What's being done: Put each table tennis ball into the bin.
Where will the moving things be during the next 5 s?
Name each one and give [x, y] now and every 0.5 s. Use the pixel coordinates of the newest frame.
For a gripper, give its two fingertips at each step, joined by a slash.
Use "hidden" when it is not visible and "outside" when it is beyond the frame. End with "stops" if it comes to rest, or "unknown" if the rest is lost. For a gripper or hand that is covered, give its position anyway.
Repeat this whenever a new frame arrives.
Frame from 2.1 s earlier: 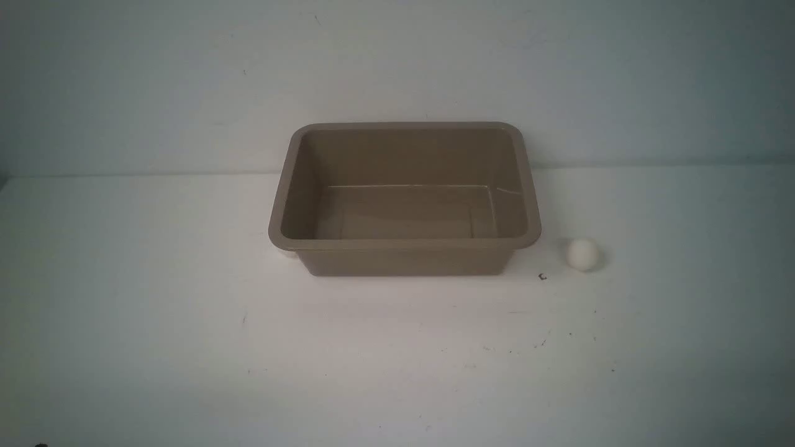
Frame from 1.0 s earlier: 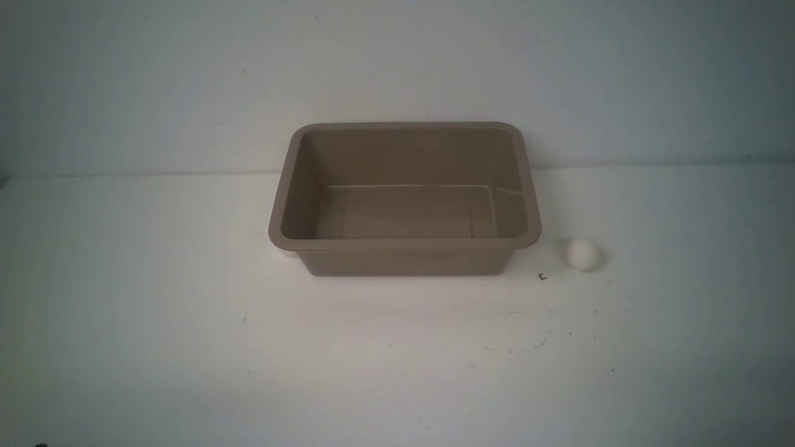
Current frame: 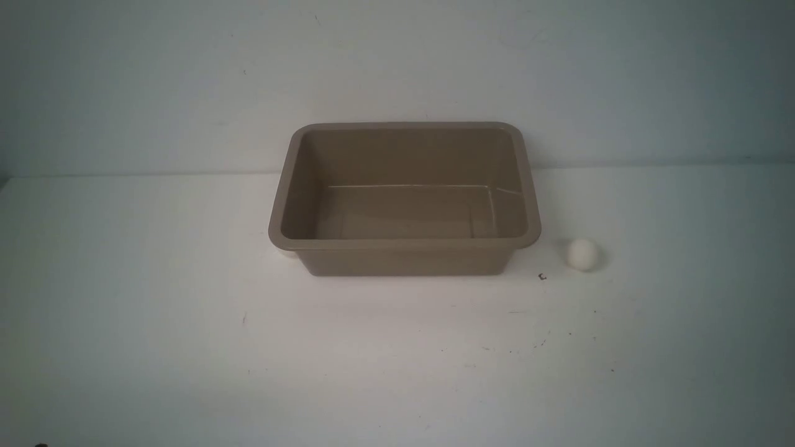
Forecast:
white table tennis ball: [583, 255] [583, 255] [583, 255] [583, 255] [583, 255] [583, 255] [583, 255] [583, 255] [582, 252] [580, 246] [484, 168]
robot's left gripper: outside outside outside [13, 409]/[43, 400] [13, 406]/[40, 396] [23, 411]/[50, 401] [29, 414]/[57, 405] stops
robot's right gripper: outside outside outside outside [654, 205]/[682, 198] [619, 210]/[645, 204] [575, 243]/[604, 233] [574, 244]/[605, 230] [569, 256]/[598, 243] [580, 180]/[605, 166] [476, 171]/[496, 156]

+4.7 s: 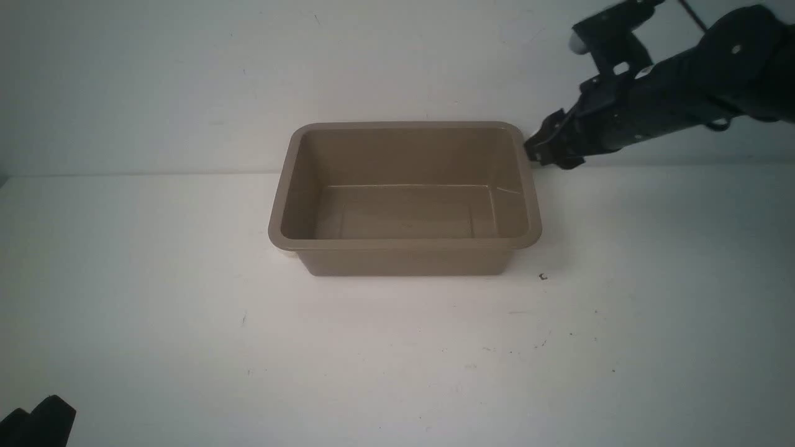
white table tennis ball: hidden [484, 168] [486, 220] [484, 207] [483, 195] [481, 204] [478, 214] [477, 221] [477, 215] stops
robot's right gripper: [531, 150]/[556, 136] [475, 177]/[495, 160] [558, 99]/[592, 72] [598, 134]/[621, 111] [546, 164]/[574, 149] [544, 159]/[576, 147] [543, 178]/[574, 165] [578, 163]/[606, 159] [561, 179]/[585, 172] [540, 185]/[564, 176] [540, 183]/[564, 175]

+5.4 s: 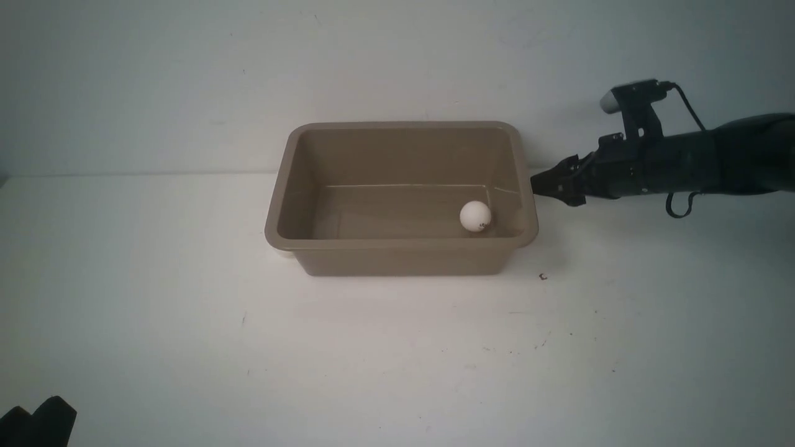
white table tennis ball: [283, 242] [269, 243] [261, 245] [260, 249] [260, 252] [262, 255] stops
robot's right gripper: [536, 183]/[560, 174] [546, 179]/[572, 169] [531, 220]/[552, 204] [527, 221]/[545, 200] [528, 211]/[546, 188] [525, 205]/[544, 182] [521, 209]/[540, 186] [523, 203]/[537, 186] [532, 193]/[533, 192] [528, 204]/[549, 180] [524, 192]/[547, 167]

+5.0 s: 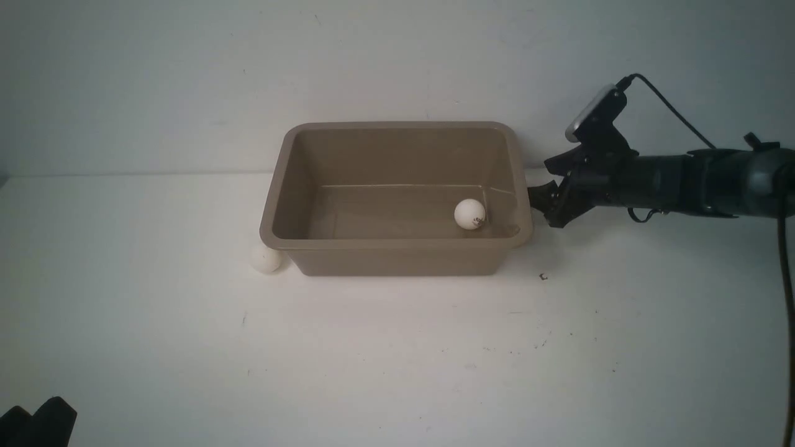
white table tennis ball: [470, 214] [470, 214] [470, 214] [470, 214] [470, 214] [469, 211] [466, 196] [468, 183] [459, 183] [447, 186] [437, 189]
white table tennis ball: hidden hidden hidden [544, 178] [507, 171] [444, 177] [386, 241] hidden [368, 250] stops
robot's left gripper: [31, 415]/[63, 409] [31, 415]/[63, 409] [31, 415]/[63, 409] [32, 415]/[63, 409] [32, 414]/[64, 409] [23, 410]/[58, 406] outside/[23, 386] outside/[77, 233] [114, 203]/[160, 235] [197, 195]/[230, 224] [195, 214]/[221, 238]
robot's right gripper: [524, 192]/[547, 167] [518, 193]/[540, 170] [512, 207]/[531, 186] [515, 199]/[529, 183] [563, 141]/[576, 126] [451, 179]/[459, 164] [446, 95]/[469, 62] [477, 13]/outside [478, 20]/outside [476, 34]/outside [473, 34]/outside

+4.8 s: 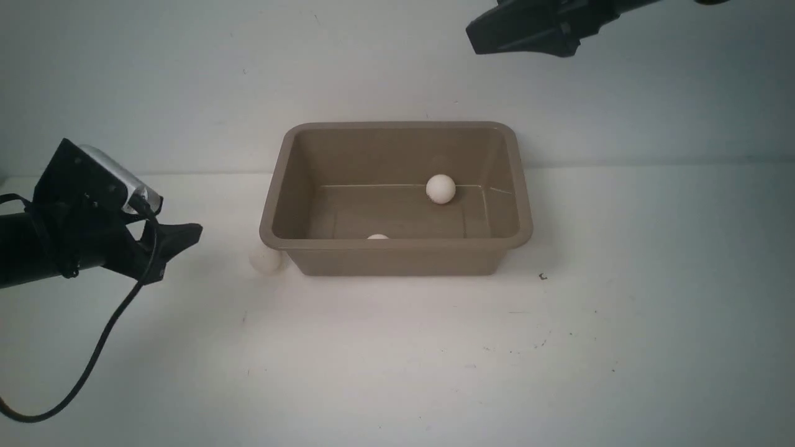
white table tennis ball: [378, 248] [364, 248] stops
white table tennis ball: [266, 257] [266, 257] [263, 251] [278, 217] [292, 183] [329, 154] [366, 184] [404, 200] [431, 212] [446, 220] [445, 218]
robot's left gripper: [168, 207]/[199, 232] [220, 240]/[243, 261] [254, 239]/[275, 259] [254, 239]/[271, 255] [246, 167]/[260, 189] [331, 138]/[350, 159] [246, 127]/[268, 145] [191, 159]/[207, 184] [262, 191]/[274, 213] [271, 192]/[282, 209] [264, 137]/[272, 159]
robot's right gripper: [472, 34]/outside [473, 35]/outside [473, 34]/outside [473, 36]/outside [476, 38]/[494, 2] [478, 41]/[495, 5] [481, 44]/[500, 8] [487, 52]/[506, 17] [491, 60]/[510, 25] stops

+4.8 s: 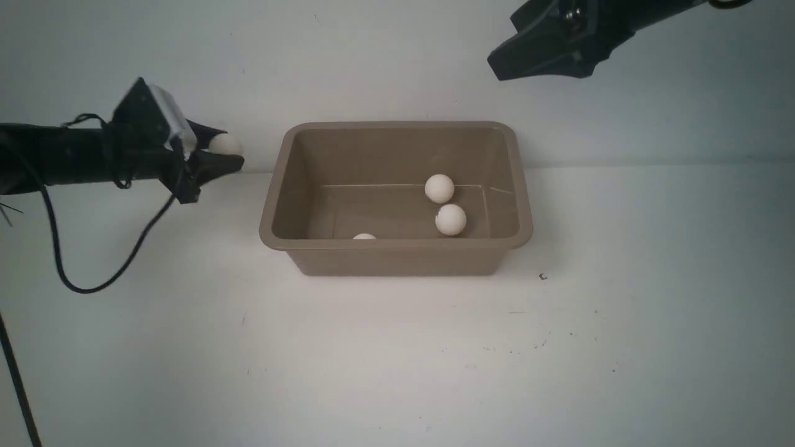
white table tennis ball: [451, 220] [437, 215] [422, 211] [406, 207] [404, 206] [407, 207] [410, 208] [414, 209] stops
white table tennis ball: [226, 150] [280, 184] [329, 215] [322, 217] [321, 226] [322, 225] stops
robot's left gripper: [232, 146]/[243, 166] [355, 157]/[363, 178] [263, 55]/[293, 73] outside outside outside outside outside outside outside outside
robot's right gripper: [494, 62]/[512, 28] [496, 63]/[514, 29] outside outside outside [788, 408]/outside outside/[789, 432] outside outside outside/[786, 442] outside/[786, 442]

